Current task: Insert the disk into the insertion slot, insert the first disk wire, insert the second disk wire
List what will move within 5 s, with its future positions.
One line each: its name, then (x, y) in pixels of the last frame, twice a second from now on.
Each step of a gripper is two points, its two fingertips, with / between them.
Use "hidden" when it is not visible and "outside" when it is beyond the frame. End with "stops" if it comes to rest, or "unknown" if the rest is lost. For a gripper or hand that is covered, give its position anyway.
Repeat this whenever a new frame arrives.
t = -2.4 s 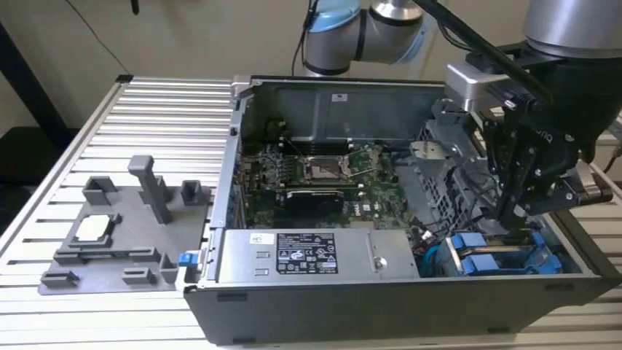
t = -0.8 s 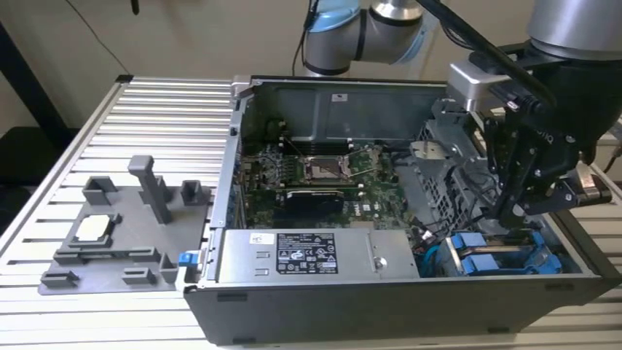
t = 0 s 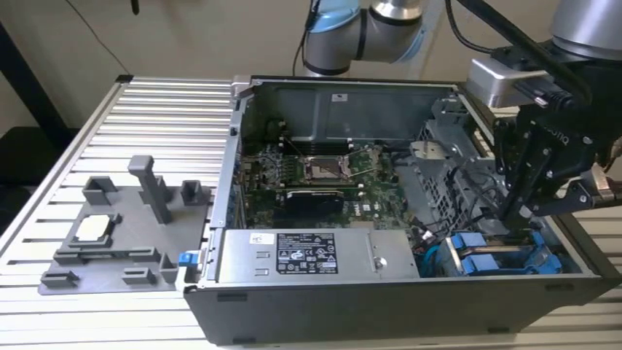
black disk cable: (478, 193) (479, 193) (479, 193) (478, 192) (475, 189) (472, 185) (469, 183) (471, 184) stops
gripper: (509, 221)/(513, 225) (510, 222)/(513, 226) (511, 223)/(515, 227) (510, 221)/(514, 226) (505, 213)/(508, 217) (501, 205)/(503, 210) (499, 201)/(502, 206) (503, 206)/(506, 211) (505, 209)/(507, 213) stops

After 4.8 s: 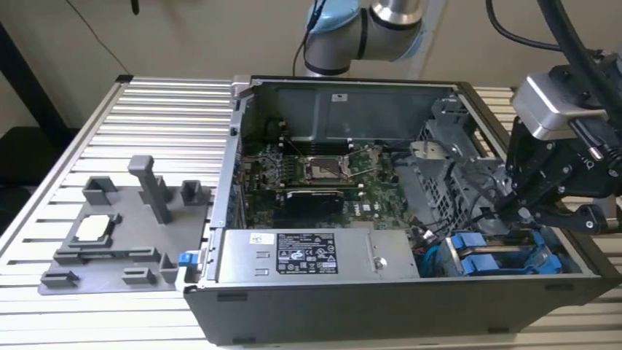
gripper: (504, 212)/(507, 217) (504, 215)/(506, 220) (503, 217)/(506, 222) (502, 219)/(504, 224) (501, 220)/(504, 225) (501, 221)/(504, 226) (501, 222)/(503, 227) (499, 225)/(502, 230) stops

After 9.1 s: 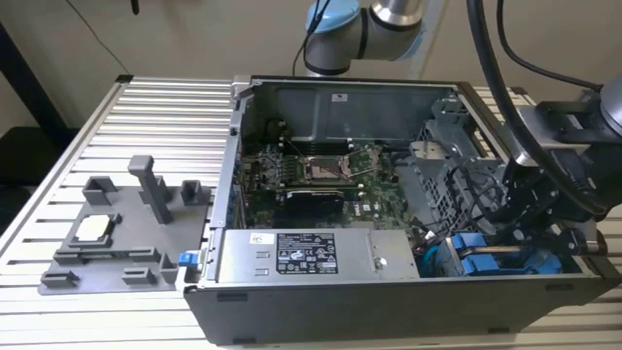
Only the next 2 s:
gripper: (499, 220)/(505, 237) (504, 216)/(511, 232) (512, 212)/(516, 222) (520, 228)/(520, 228) (524, 223)/(524, 224)

